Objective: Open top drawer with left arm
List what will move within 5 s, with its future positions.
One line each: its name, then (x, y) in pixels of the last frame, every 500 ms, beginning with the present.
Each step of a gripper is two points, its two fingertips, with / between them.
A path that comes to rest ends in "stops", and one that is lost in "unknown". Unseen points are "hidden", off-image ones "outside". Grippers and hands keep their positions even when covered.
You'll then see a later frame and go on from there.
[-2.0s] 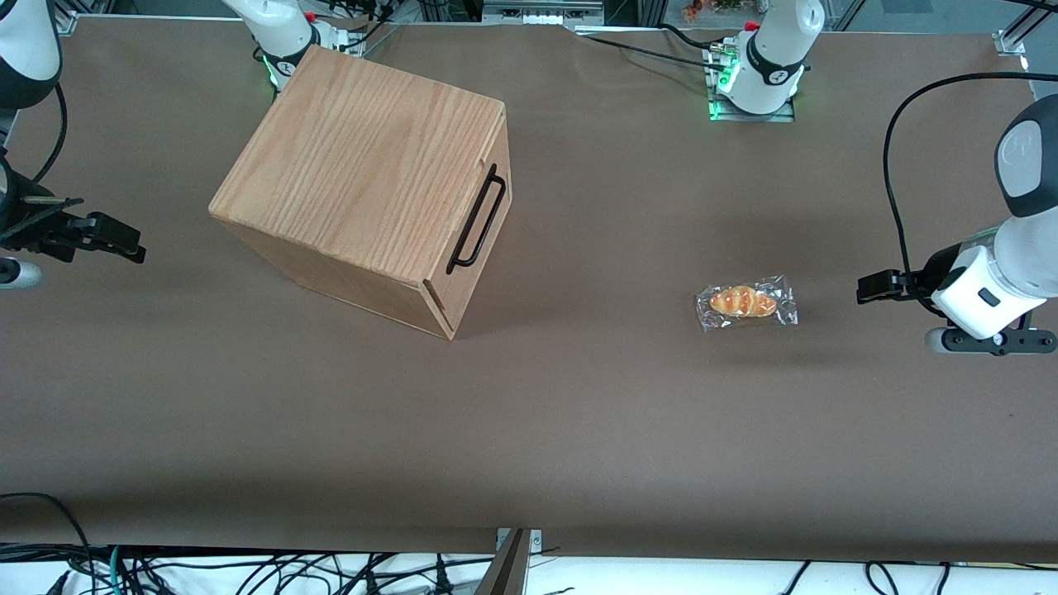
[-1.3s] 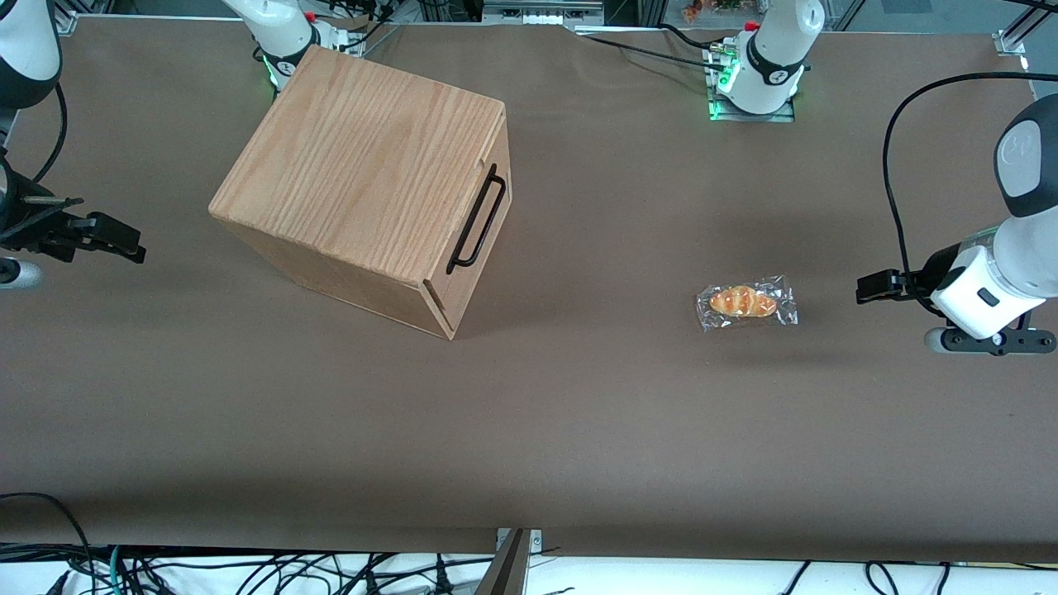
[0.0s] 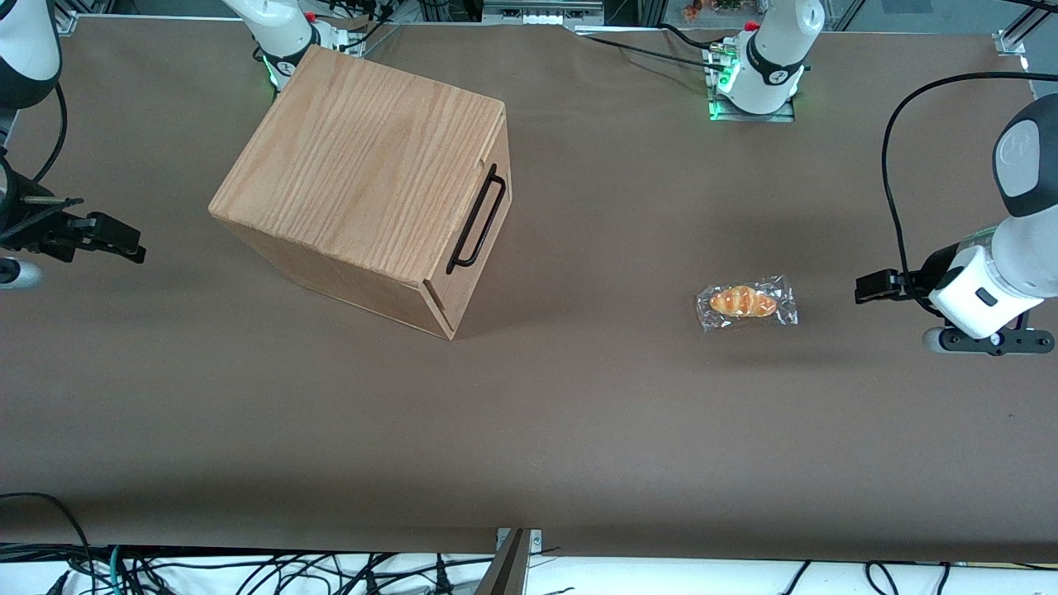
gripper: (860, 297)/(921, 298) (830, 291)/(890, 296) (764, 275)/(822, 278) (675, 244)/(733, 246) (619, 227)/(676, 227) (553, 219)/(609, 217) (509, 217)/(563, 217) (491, 215)/(544, 217) (480, 215)/(533, 218) (479, 221)/(530, 224) (482, 226)/(533, 229)

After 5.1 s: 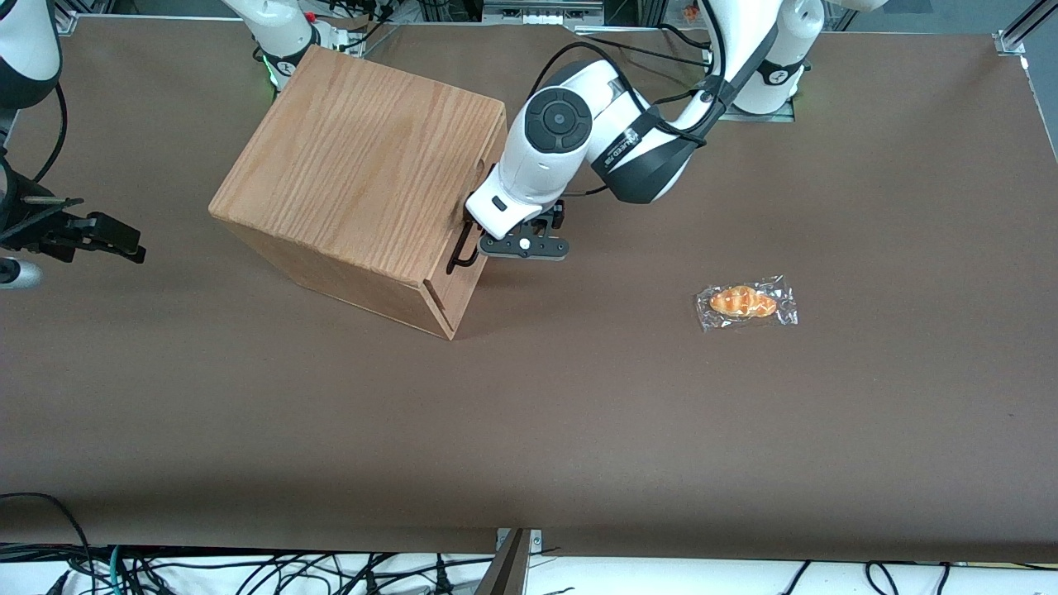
wooden top drawer with black handle: (410, 203) (410, 203) (410, 203) (413, 204) (421, 207) (433, 211) (447, 215) (456, 218) (469, 222) (477, 224) (479, 225)
gripper: (481, 226)/(532, 229) (478, 223)/(529, 227) (478, 223)/(529, 227) (483, 227)/(533, 230) (492, 232)/(543, 233) (505, 239)/(556, 239) (516, 244)/(567, 244) (522, 246)/(574, 246) (536, 255)/(588, 253) (545, 260)/(596, 256) (547, 260)/(598, 257)

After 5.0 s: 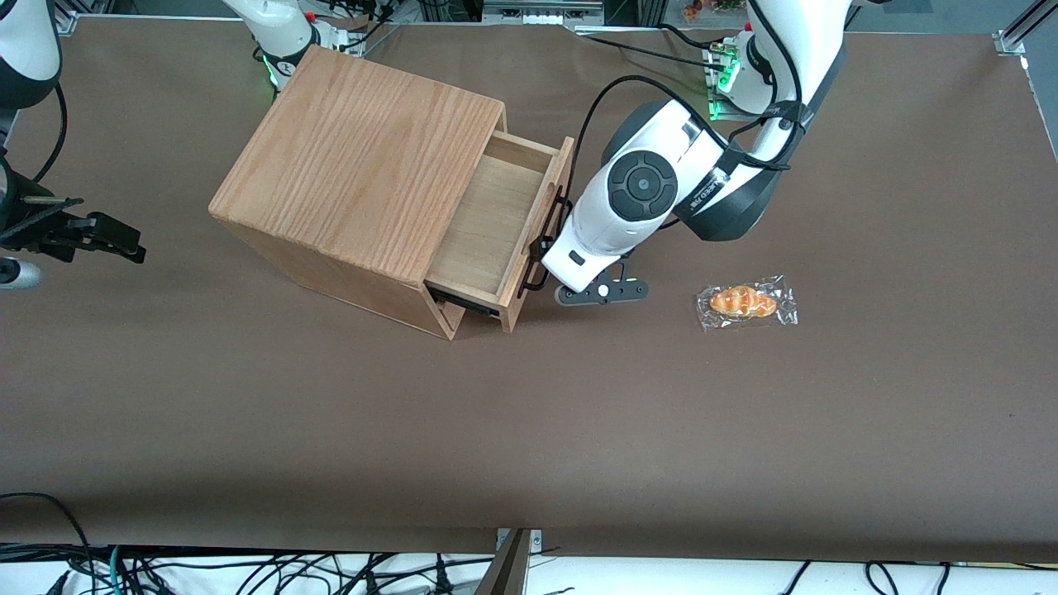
wooden top drawer with black handle: (479, 225) (485, 227) (495, 230) (504, 233) stops
gripper: (547, 260)/(598, 257) (552, 263)/(604, 259) (562, 267)/(614, 262) (572, 270)/(623, 265) (582, 257)/(635, 251) (636, 272)/(691, 261) (714, 292)/(769, 275) (773, 301)/(830, 289) (819, 306)/(879, 302) (868, 305)/(930, 307) (881, 304)/(944, 307)

